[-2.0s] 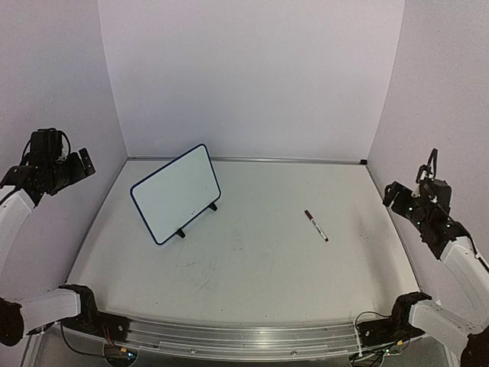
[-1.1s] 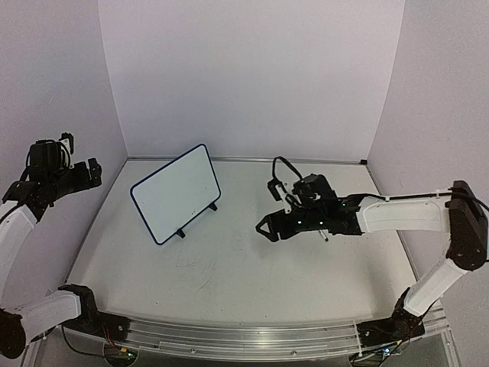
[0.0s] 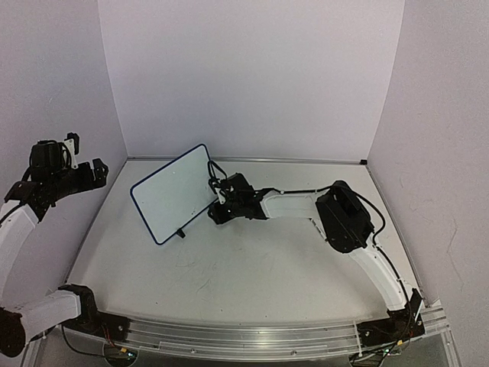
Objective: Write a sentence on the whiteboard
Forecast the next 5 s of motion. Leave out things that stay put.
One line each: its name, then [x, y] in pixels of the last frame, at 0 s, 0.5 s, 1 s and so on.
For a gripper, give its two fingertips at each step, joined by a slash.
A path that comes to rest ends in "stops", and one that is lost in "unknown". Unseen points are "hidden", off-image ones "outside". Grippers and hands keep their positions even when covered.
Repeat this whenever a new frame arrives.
blue-framed whiteboard: [176, 194] [176, 194] [182, 193] [189, 191] [211, 196] [233, 200] [239, 201] [239, 201] [243, 200] stops
left gripper: [107, 170]/[105, 167] [107, 170]/[105, 167] [107, 170]/[105, 167] [108, 171]/[106, 169] [124, 187]/[122, 185] [140, 204]/[138, 201] [164, 224]/[163, 221] [185, 222]/[184, 219] [197, 222]/[196, 219] [195, 221]/[193, 218] [163, 212]/[161, 209]
right gripper: [208, 215]/[214, 210] [210, 210]/[215, 207] [215, 213]/[220, 210] [221, 217]/[225, 215] [241, 224]/[247, 222] [262, 232]/[268, 230] [281, 233]/[285, 229] [309, 233]/[312, 228] [316, 232]/[319, 229] [318, 236]/[324, 232] [317, 234]/[328, 230]

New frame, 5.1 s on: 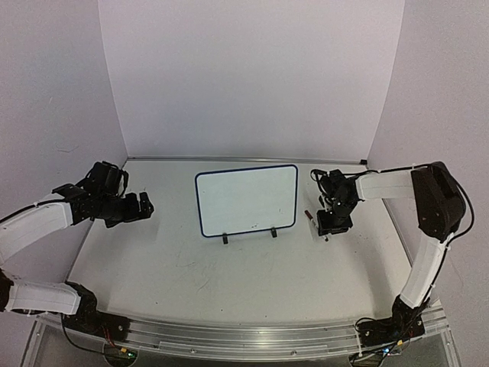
white marker pen: [318, 228] [320, 227] [328, 222] [287, 231] [236, 246] [233, 249] [232, 249] [228, 233] [228, 201] [222, 198] [222, 204]
red marker cap: [309, 215] [312, 214] [321, 207] [276, 214] [219, 227] [215, 229] [213, 229] [204, 217] [197, 188] [193, 186] [194, 191]
left gripper: [154, 209]/[151, 206] [156, 214]/[154, 211] [161, 216]/[159, 213] [185, 217]/[183, 214] [210, 220]/[209, 215] [213, 230]/[216, 222] [215, 224]/[216, 220] [202, 212]/[204, 207] [194, 184]/[196, 179] [190, 181]/[191, 176] [191, 186]/[191, 181]
right gripper: [317, 233]/[329, 229] [318, 233]/[326, 230] [327, 229]/[332, 227] [290, 241]/[294, 238] [242, 257]/[245, 253] [237, 259]/[240, 255] [237, 259]/[240, 255] [245, 232]/[246, 228] [228, 218]/[231, 212] [216, 209]/[218, 203] [214, 208]/[216, 203]

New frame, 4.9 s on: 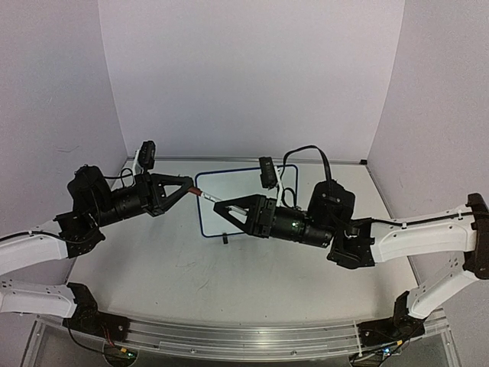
white marker pen: [222, 203] [222, 204] [223, 205] [226, 207] [228, 209] [229, 210] [244, 212] [256, 215] [264, 217] [272, 220] [273, 217]
red marker cap: [194, 190] [192, 193] [193, 194] [197, 197] [200, 199] [200, 200] [181, 187] [168, 196] [165, 226] [161, 256] [161, 265]
left gripper: [191, 186]/[192, 180] [189, 189]/[190, 184] [190, 191]/[191, 185] [194, 193]/[195, 188] [197, 195]/[197, 190] [197, 196]/[198, 190] [177, 183]/[178, 178] [169, 192]/[164, 187] [174, 219]/[158, 217] [179, 247]/[153, 247] [186, 225]/[176, 222]
right gripper: [214, 209]/[216, 203] [214, 206]/[216, 201] [213, 204]/[215, 200] [213, 205]/[214, 200] [214, 206]/[215, 201] [215, 207]/[216, 202] [236, 211]/[238, 206] [252, 215]/[253, 210] [260, 218]/[262, 213] [268, 220]/[270, 216] [270, 218]/[271, 214]

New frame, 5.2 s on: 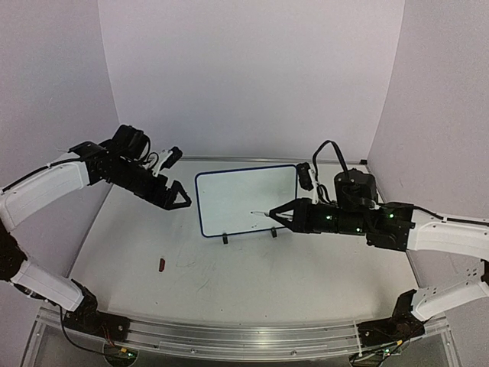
white marker pen: [272, 215] [258, 209] [250, 207] [241, 204] [230, 196] [226, 191] [227, 187] [224, 191] [221, 194] [220, 196] [221, 198]
left gripper: [189, 206]/[191, 201] [197, 188]/[198, 183] [199, 188]/[200, 184] [200, 190]/[201, 185] stops
right gripper: [269, 216]/[270, 212] [255, 210]/[256, 206] [247, 208]/[248, 204] [238, 205]/[239, 201] [227, 196]/[228, 193] [223, 192]/[225, 188] [224, 188]/[226, 184] [221, 192]/[223, 188] [218, 196]/[220, 192] [218, 197]/[219, 193] [219, 200]/[221, 196]

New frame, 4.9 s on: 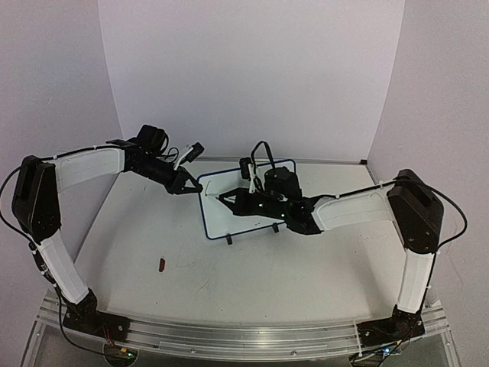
white marker pen: [220, 198] [222, 200] [227, 196] [226, 195] [226, 195] [228, 196] [230, 197] [228, 200] [231, 199] [233, 196] [234, 193]
right gripper: [219, 200]/[220, 196] [221, 201]/[222, 197] [225, 197]/[227, 193] [225, 197]/[226, 193] [224, 197]/[226, 193] [226, 197]/[228, 193] [228, 198]/[230, 194] [227, 201]/[228, 197] [229, 200]/[231, 196] [231, 197]/[233, 193] [233, 194]/[234, 190]

